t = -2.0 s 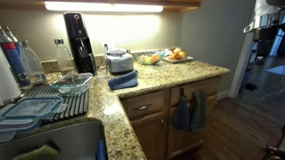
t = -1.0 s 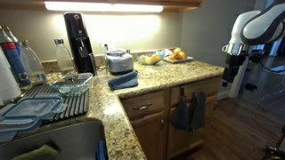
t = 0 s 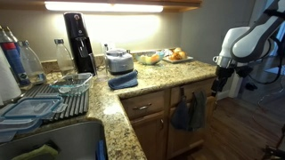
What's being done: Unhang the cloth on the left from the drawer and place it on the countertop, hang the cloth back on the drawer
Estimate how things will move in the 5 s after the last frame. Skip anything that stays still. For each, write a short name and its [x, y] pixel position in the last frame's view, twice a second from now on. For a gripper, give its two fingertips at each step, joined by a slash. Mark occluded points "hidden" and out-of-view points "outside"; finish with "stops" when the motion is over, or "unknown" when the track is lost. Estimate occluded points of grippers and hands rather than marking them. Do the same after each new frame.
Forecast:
blue pot holder cloth: [180, 115] [180, 115] [180, 115] [180, 115] [180, 115] [180, 115] [181, 115] [181, 115] [182, 116] [184, 115] [187, 118]
gripper: [219, 91]/[214, 96] [205, 99]/[199, 104] [201, 104]/[195, 109] [198, 103]/[192, 108] [195, 104]/[189, 109] [190, 102]/[183, 107] [187, 103]/[182, 106] [184, 106]/[182, 107] [183, 107]/[183, 107] [185, 105]/[184, 105] [189, 108]/[189, 108]

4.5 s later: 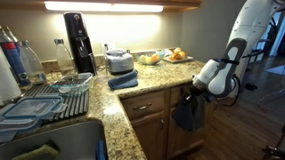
blue pot holder cloth: [183, 115] [187, 118] [189, 116] [191, 109] [190, 96] [186, 81] [185, 77] stops
gripper: [185, 105]/[184, 105] [189, 108]/[188, 108] [190, 104]/[190, 104] [191, 97]/[191, 97] [190, 84]/[190, 85] [186, 69]/[186, 69] [184, 60]/[183, 61] [185, 67]/[182, 69] [187, 63]/[180, 67] [188, 62]/[181, 67] [190, 66]/[183, 70]

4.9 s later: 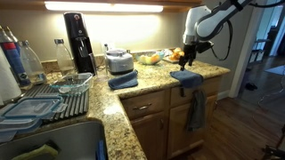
blue pot holder cloth: [187, 78] [187, 78] [187, 78] [187, 78] [187, 78] [187, 78] [187, 78] [187, 77] [186, 76] [186, 71] [189, 70]
gripper: [190, 66]/[182, 70] [191, 66]/[184, 71] [191, 66]/[183, 71] [190, 66]/[183, 70] [192, 67]/[184, 70] [192, 71]/[184, 74] [190, 72]/[183, 74] [188, 73]/[185, 73] [185, 71]/[184, 71] [183, 63]/[182, 63] [185, 60]/[184, 61]

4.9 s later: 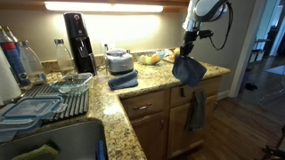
blue pot holder cloth: [189, 70] [190, 71] [192, 69] [197, 71] [205, 83] [209, 93] [207, 95] [206, 97] [212, 103] [211, 108] [207, 109]
gripper: [185, 60]/[184, 60] [185, 61]/[184, 61] [185, 58]/[184, 59] [192, 58]/[192, 58] [199, 72]/[199, 73] [202, 82]/[201, 83] [201, 86]/[201, 86] [201, 86]/[201, 87] [207, 92]/[207, 93] [207, 97]/[207, 98] [203, 101]/[203, 102]

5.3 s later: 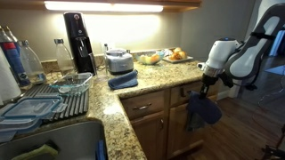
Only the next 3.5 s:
blue pot holder cloth: [204, 108] [199, 110] [197, 112] [196, 114] [186, 115] [177, 114] [179, 115] [180, 115]
gripper: [200, 98]/[200, 99] [194, 101]/[194, 102] [193, 103]/[193, 104] [193, 106]/[193, 107] [193, 107]/[193, 109] [194, 104]/[193, 109] [201, 99]/[200, 107] [204, 95]/[203, 103]

